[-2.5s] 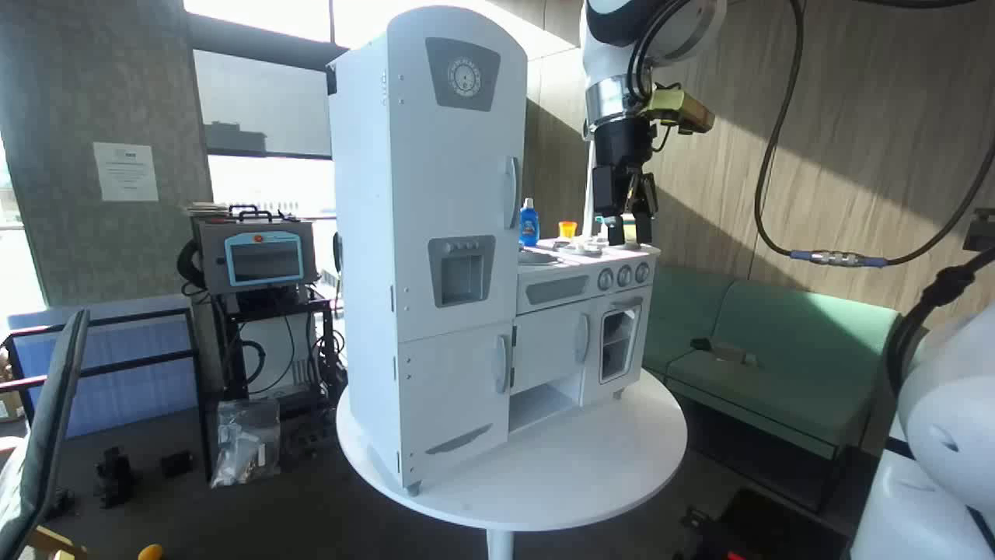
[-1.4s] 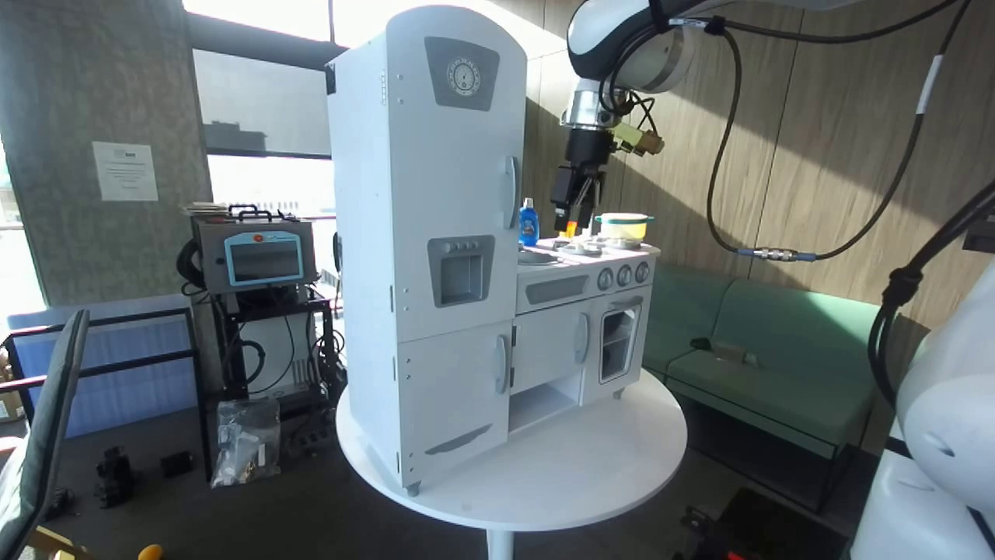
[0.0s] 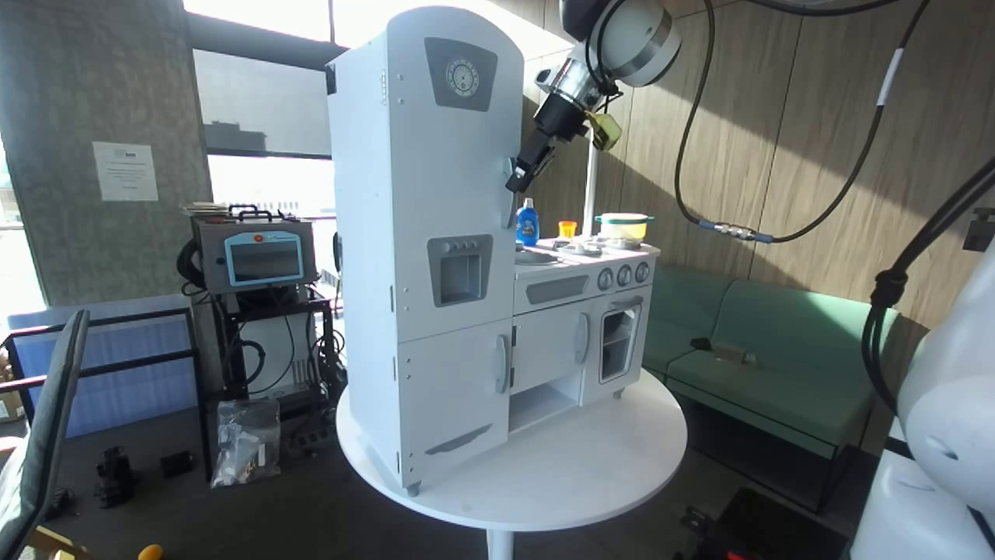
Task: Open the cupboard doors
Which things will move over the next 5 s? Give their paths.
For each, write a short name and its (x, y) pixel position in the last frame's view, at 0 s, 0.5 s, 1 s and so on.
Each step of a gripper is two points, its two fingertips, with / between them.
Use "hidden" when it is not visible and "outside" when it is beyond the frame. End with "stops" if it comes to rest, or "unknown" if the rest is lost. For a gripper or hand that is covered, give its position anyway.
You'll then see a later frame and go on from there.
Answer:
tall white toy fridge door: (457, 176) (460, 175) (464, 174) (468, 173) (470, 173) (468, 173) (460, 176) (433, 181) (407, 185) (352, 189) (304, 187)
gripper: (519, 193)/(513, 192) (519, 201)/(520, 199) (546, 208)/(552, 204) (580, 191)/(571, 191) (542, 174)/(519, 176) (552, 193)/(535, 187) (551, 181)/(546, 160) (524, 186)/(528, 160) (459, 212)/(454, 193) (444, 227)/(433, 216) (465, 250)/(449, 247)

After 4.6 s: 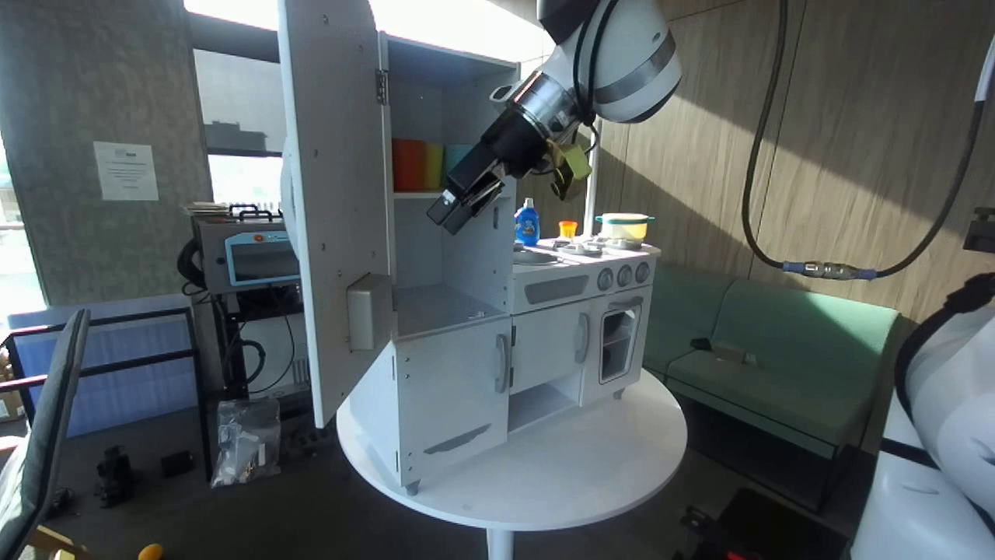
tall white toy fridge door: (339, 190) (298, 187) (294, 187) (305, 188) stops
gripper: (449, 232)/(435, 224) (463, 250)/(448, 246) (490, 262)/(480, 260) (557, 306)/(566, 308) (551, 319)/(553, 325) (541, 347)/(542, 357) (516, 355)/(518, 368) (507, 348)/(506, 361) (507, 357)/(505, 371) (511, 370)/(511, 382) (550, 355)/(550, 366)

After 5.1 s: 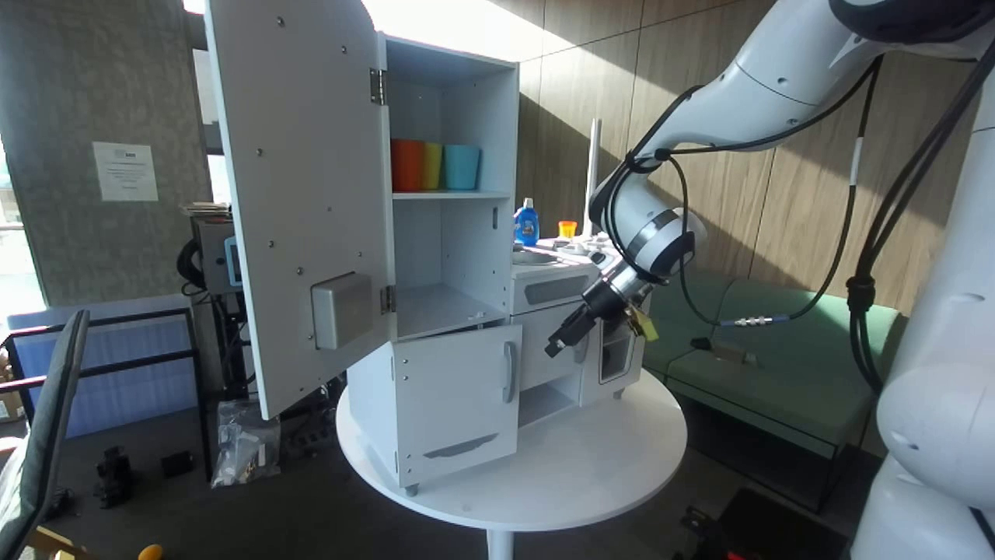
gripper: (552, 346)/(550, 357) (551, 296)/(535, 303) (577, 302)/(552, 313) (589, 345)/(560, 354) (580, 335)/(547, 340) (579, 311)/(544, 314) (554, 295)/(514, 296) (547, 299)/(506, 299) (550, 307)/(510, 309) (548, 320)/(508, 322) (552, 337)/(511, 340)

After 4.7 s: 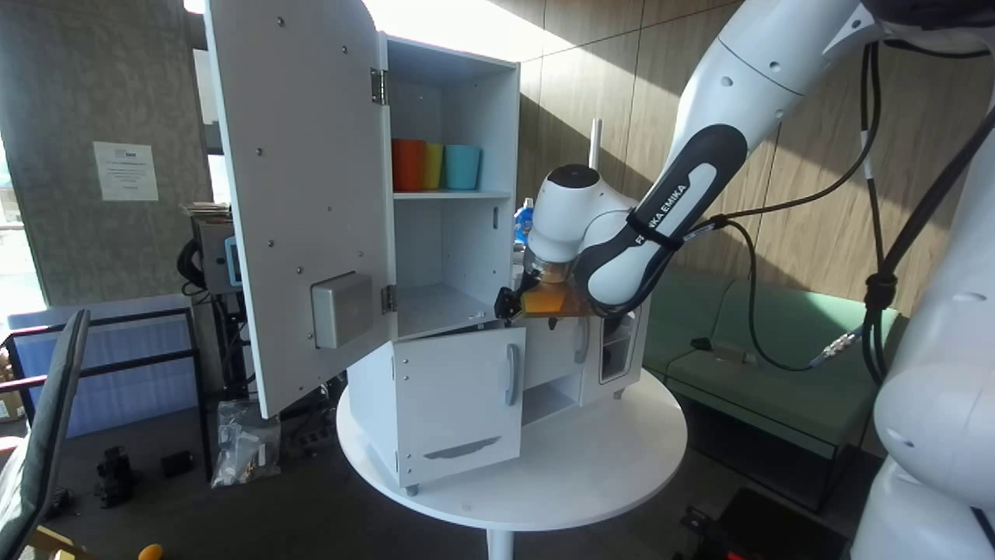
white toy freezer door with grey decal: (460, 404) (462, 417) (461, 430) (441, 448) (402, 454) (362, 460) (333, 464) stops
gripper: (549, 326)/(508, 328) (554, 339)/(513, 343) (559, 364)/(519, 375) (514, 376)/(477, 390) (525, 356)/(493, 366) (579, 327)/(555, 334) (606, 315)/(587, 320) (604, 313)/(586, 316) (606, 318)/(588, 323) (603, 333)/(590, 341) (586, 331)/(574, 342)

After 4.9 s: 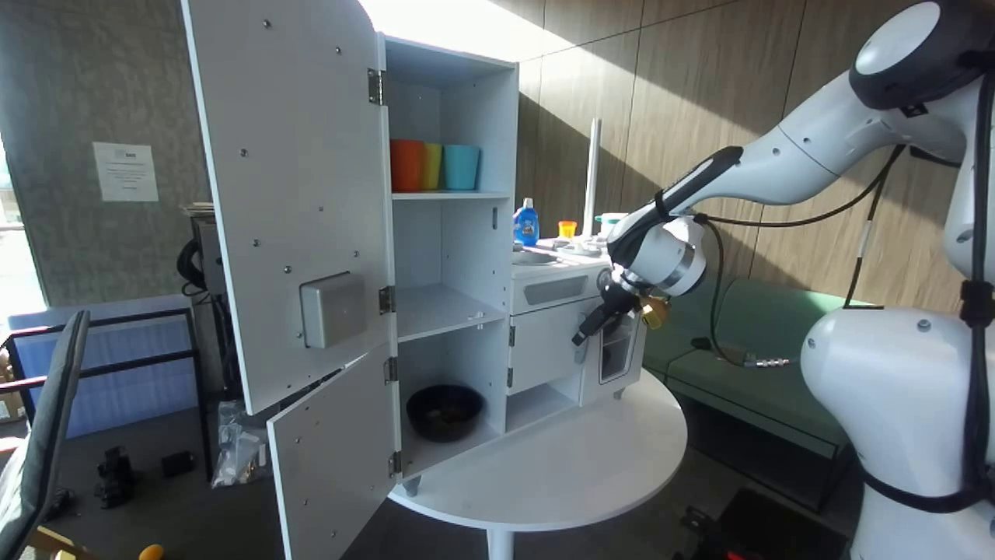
gripper: (589, 331)/(577, 342) (584, 337)/(571, 347) (585, 332)/(575, 341) (597, 341)/(589, 347) (617, 346)/(609, 349) (627, 313)/(617, 325) (627, 294)/(622, 313) (616, 305)/(620, 324) (603, 307)/(607, 326) (600, 314)/(603, 332) (603, 325)/(608, 344)

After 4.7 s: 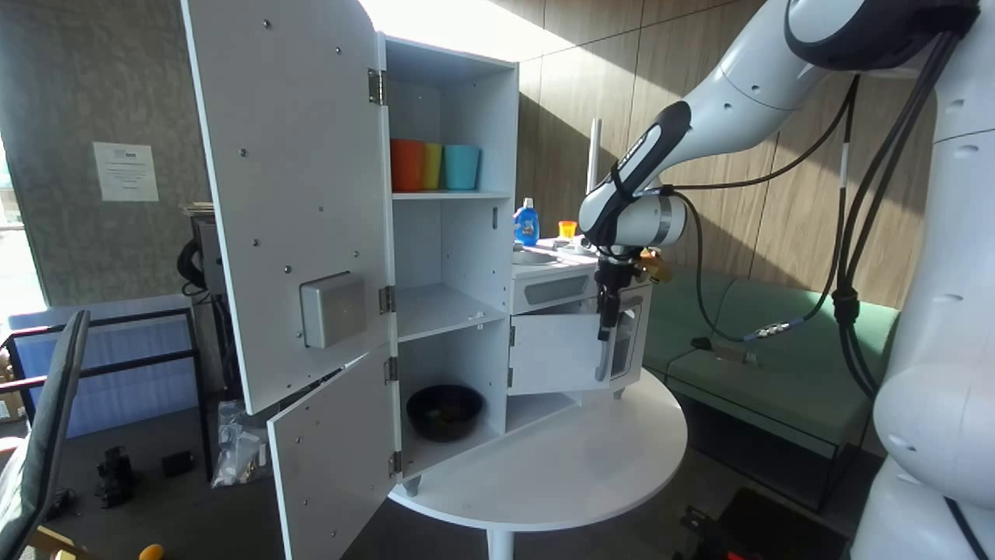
small white cupboard door: (563, 353) (560, 364) (558, 374) (545, 384) (510, 392) (502, 390) stops
gripper: (601, 320)/(604, 338) (607, 334)/(615, 353) (607, 357)/(622, 376) (598, 376)/(620, 399) (596, 334)/(607, 355) (596, 287)/(589, 296) (624, 300)/(604, 301) (648, 299)/(619, 295) (657, 316)/(623, 309) (658, 308)/(624, 294) (659, 310)/(626, 295)

